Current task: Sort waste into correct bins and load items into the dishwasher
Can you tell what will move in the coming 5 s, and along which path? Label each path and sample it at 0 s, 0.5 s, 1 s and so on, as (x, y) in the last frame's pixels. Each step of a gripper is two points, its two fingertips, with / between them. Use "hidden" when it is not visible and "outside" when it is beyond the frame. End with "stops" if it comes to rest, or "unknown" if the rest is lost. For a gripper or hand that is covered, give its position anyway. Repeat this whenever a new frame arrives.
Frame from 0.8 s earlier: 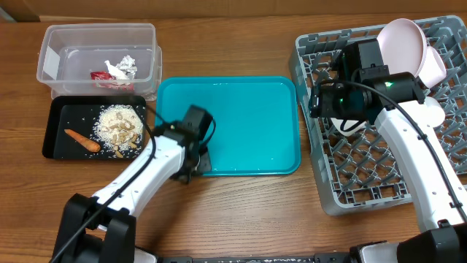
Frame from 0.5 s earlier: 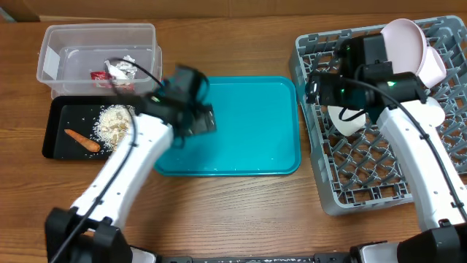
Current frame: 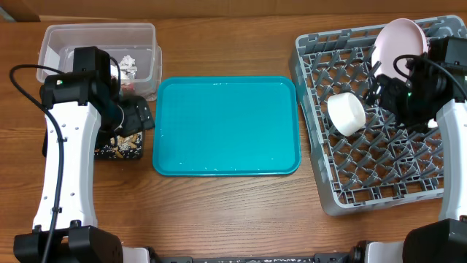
robot's left gripper: (113, 141)/(150, 126) (108, 151)/(148, 139) (108, 184)/(149, 172) (111, 193)/(152, 181) (111, 193)/(152, 181) (111, 193)/(152, 181) (111, 193)/(152, 181) (111, 193)/(152, 181) (111, 193)/(152, 181) (104, 184)/(145, 172) (113, 159)/(152, 153)
robot's right gripper: (364, 99)/(399, 116) (383, 108)/(423, 124) (383, 131)/(423, 148) (363, 133)/(404, 144) (365, 137)/(406, 145) (352, 142)/(391, 144) (342, 148)/(382, 145) stops

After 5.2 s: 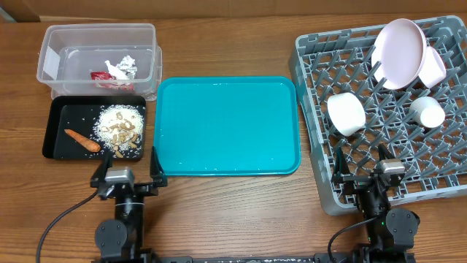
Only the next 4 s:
robot's right gripper: (340, 148)/(379, 145) (340, 148)/(379, 145) (340, 148)/(379, 145) (327, 152)/(365, 144) stops

